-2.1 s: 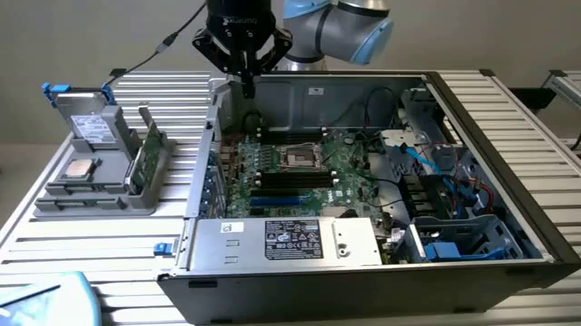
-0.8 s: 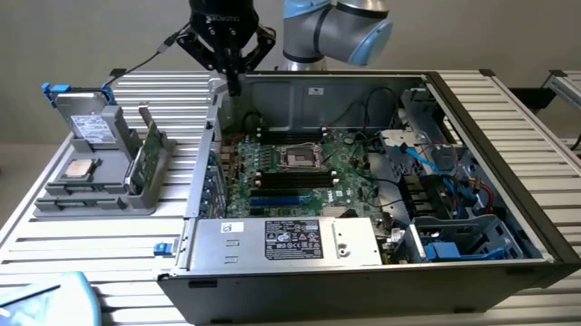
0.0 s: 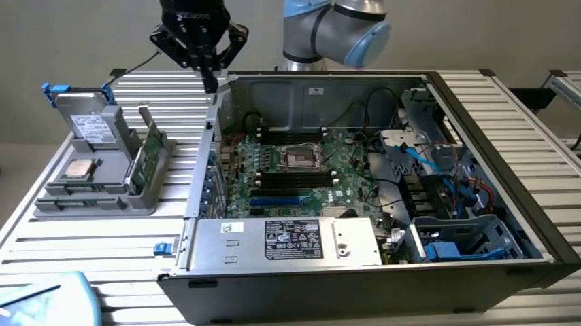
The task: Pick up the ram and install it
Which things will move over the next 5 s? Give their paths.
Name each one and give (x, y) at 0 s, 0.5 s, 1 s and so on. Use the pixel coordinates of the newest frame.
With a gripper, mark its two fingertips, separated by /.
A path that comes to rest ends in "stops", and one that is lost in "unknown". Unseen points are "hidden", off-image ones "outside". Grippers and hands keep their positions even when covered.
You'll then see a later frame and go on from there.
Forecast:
gripper: (215, 89)/(215, 89) (201, 89)/(200, 89) (186, 90)/(185, 90) (171, 91)/(171, 90) (156, 91)/(156, 91) (141, 92)/(141, 92) (126, 93)/(126, 93) (111, 94)/(111, 94) (96, 95)/(95, 95) (83, 96)/(83, 95) (72, 96)/(72, 96)

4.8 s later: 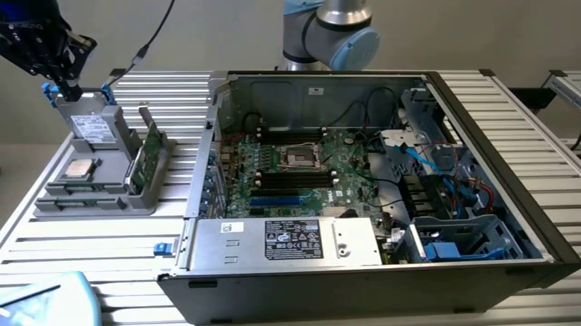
gripper: (77, 96)/(76, 96) (67, 96)/(66, 96) (58, 98)/(57, 98) (58, 98)/(57, 98) (58, 98)/(57, 98) (57, 98)/(57, 98) (57, 99)/(56, 99) (57, 100)/(56, 100) (57, 102)/(57, 102) stops

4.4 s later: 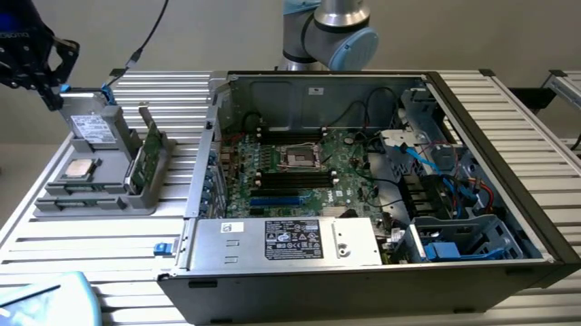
gripper: (58, 104)/(57, 104) (58, 106)/(58, 106) (58, 107)/(58, 108) (58, 109)/(58, 109) (58, 110)/(58, 110) (59, 112)/(59, 112) (59, 114)/(59, 114) (59, 115)/(59, 115) stops

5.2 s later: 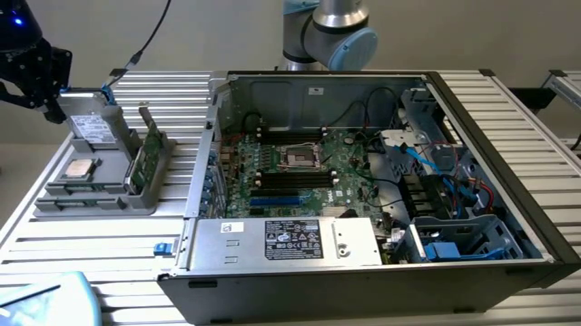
gripper: (58, 118)/(57, 118) (56, 118)/(56, 119) (54, 119)/(54, 119) (53, 119)/(53, 119) (51, 119)/(51, 119) (49, 119)/(49, 119) (50, 118)/(47, 121) (50, 118)/(46, 122) (52, 114)/(41, 126) (50, 119)/(39, 131) (50, 127)/(39, 139)

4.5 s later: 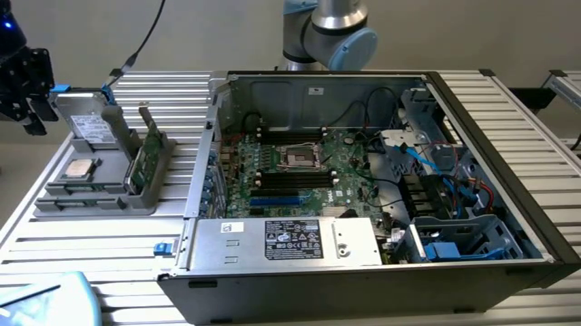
gripper: (50, 119)/(39, 131) (50, 127)/(39, 139) (51, 133)/(41, 146) (53, 139)/(44, 151) (55, 144)/(47, 156) (57, 147)/(49, 160) (59, 151)/(52, 164) (62, 155)/(55, 168) (64, 159)/(57, 172) (67, 163)/(60, 176) (69, 167)/(62, 180)

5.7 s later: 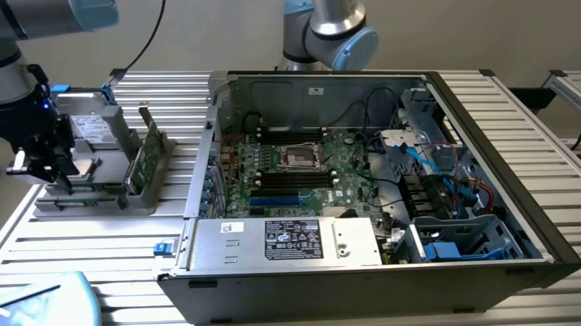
gripper: (70, 174)/(63, 187) (70, 179)/(63, 192) (72, 183)/(65, 196) (75, 186)/(68, 199) (76, 188)/(70, 202) (80, 191)/(74, 204) (83, 193)/(77, 207) (85, 196)/(79, 209) stops

